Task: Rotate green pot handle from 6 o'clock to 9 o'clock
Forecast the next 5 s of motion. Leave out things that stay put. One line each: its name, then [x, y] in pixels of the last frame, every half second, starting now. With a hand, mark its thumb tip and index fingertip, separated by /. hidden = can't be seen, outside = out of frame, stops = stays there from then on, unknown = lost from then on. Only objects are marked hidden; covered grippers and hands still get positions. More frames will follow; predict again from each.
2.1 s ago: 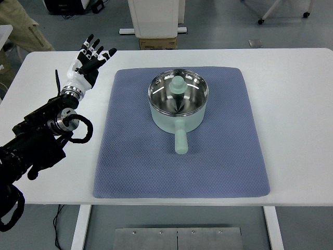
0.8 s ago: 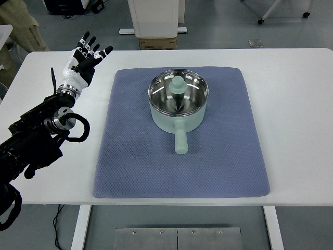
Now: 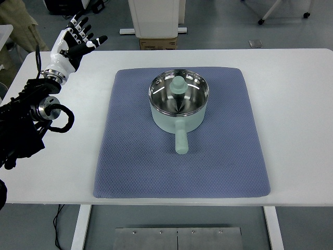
black and white robot hand: [106, 37]/[82, 12] [122, 18]/[105, 0] [148, 52]/[151, 11] [174, 86]/[197, 23] [186, 94]/[223, 26] [180, 116]/[231, 59] [165, 147]/[221, 113] [165, 161]/[224, 140] [156, 166]/[214, 158] [138, 159]/[193, 159] [119, 150]/[171, 157]

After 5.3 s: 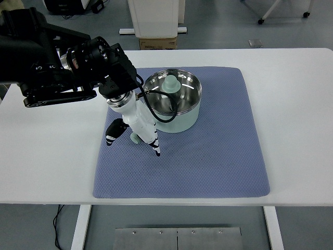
green pot with lid: [170, 103] [167, 102] [165, 101] [164, 99] stops
black and white robot hand: [109, 145]/[159, 155] [90, 140]/[139, 153] [78, 133]/[126, 146] [73, 123]/[120, 135] [69, 121]/[116, 133] [65, 116]/[110, 129] [66, 116]/[112, 128] [100, 143]/[148, 155] [174, 154]/[234, 140] [188, 113]/[234, 71] [171, 58]/[196, 5]

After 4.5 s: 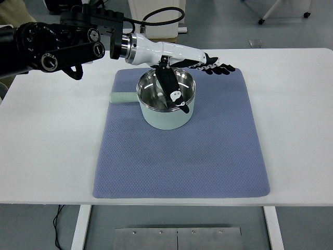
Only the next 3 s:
black and white robot hand: [188, 112]/[234, 70] [170, 57]/[195, 5] [138, 20]/[116, 0] [107, 22]/[85, 3] [102, 41]/[79, 21] [102, 51]/[79, 34] [107, 56]/[86, 43]

